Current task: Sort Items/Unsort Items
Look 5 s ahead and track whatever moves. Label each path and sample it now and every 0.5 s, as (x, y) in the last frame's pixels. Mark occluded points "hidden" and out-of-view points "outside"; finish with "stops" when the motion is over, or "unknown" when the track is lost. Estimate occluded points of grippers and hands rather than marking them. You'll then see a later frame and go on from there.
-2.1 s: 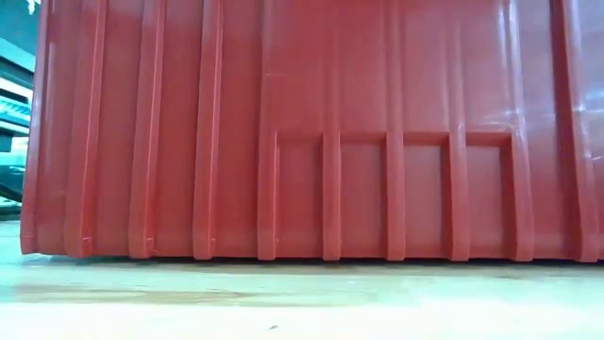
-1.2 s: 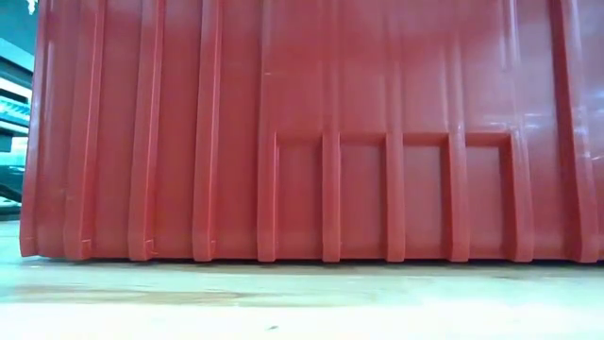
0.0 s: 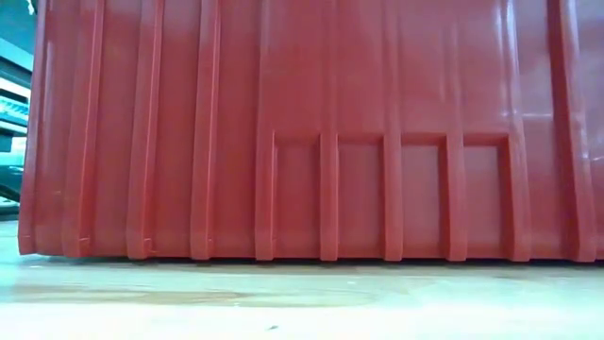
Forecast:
red plastic crate: (317, 129) (317, 129) (308, 129) (298, 129) (289, 129) (291, 129) stops

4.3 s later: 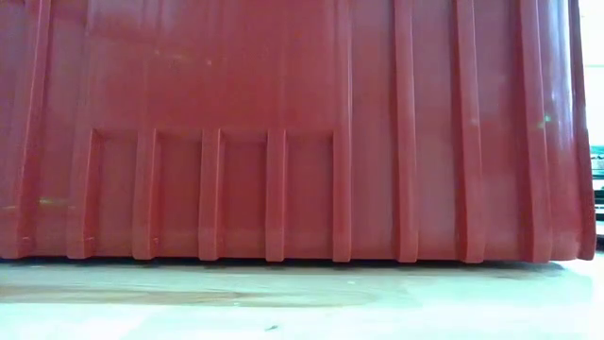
red plastic crate: (293, 129) (295, 129) (297, 129) (300, 130) (302, 130) stops

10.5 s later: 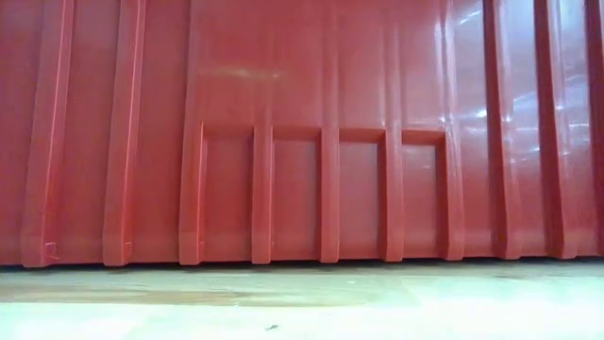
red plastic crate: (306, 130) (306, 130) (304, 130) (302, 130) (302, 130) (302, 130) (302, 130) (302, 129) (302, 135) (302, 162) (302, 170)

